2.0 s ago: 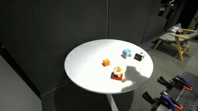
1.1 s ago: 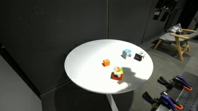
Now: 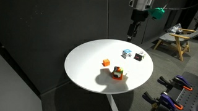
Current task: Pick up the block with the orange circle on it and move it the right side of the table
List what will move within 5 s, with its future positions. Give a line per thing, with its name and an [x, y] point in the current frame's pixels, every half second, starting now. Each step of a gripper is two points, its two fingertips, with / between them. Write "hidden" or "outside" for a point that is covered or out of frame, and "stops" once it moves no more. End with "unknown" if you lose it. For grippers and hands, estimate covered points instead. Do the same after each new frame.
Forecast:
gripper: [134, 37]/[129, 42] [128, 42]/[124, 47] [124, 49]/[120, 55] [119, 55]/[115, 61] [118, 55]/[115, 62] [118, 56]/[115, 62] [117, 59]/[114, 65] [119, 62]/[116, 68] [119, 64]/[115, 70] [119, 65]/[115, 72] [119, 66]/[116, 72]

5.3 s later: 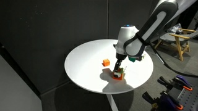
colourful soft block with orange circle: [118, 73] [118, 73] [118, 73] [118, 73] [118, 72] [119, 69] [120, 66] [121, 64] [121, 63] [121, 63] [121, 61]
gripper: [120, 65]/[116, 72] [120, 66]/[117, 72] [121, 67]/[118, 73] [120, 68]/[118, 72] [120, 68]/[118, 71] [120, 65]/[119, 67] [122, 62]/[120, 64] [124, 60]/[121, 61] stops

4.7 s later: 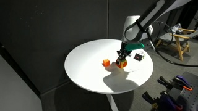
colourful soft block with orange circle: [121, 63] [121, 61] [122, 56] [124, 54] [125, 53] [126, 55] [126, 59] [126, 61] [127, 61] stops
gripper: [124, 60]/[121, 60] [124, 58]/[121, 59] [125, 54]/[122, 54] [127, 52]/[124, 51] [128, 51]/[125, 50] [129, 53]/[126, 52] [129, 57]/[126, 56] [129, 59]/[126, 58] [130, 60]/[126, 58] [132, 60]/[124, 57] [132, 60]/[123, 56]

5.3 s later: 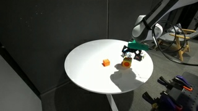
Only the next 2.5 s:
gripper: [134, 59]/[124, 57] [139, 58]/[129, 58] [145, 56]/[136, 58] [152, 52]/[143, 55] [157, 48]/[149, 51] [160, 43]/[152, 46]

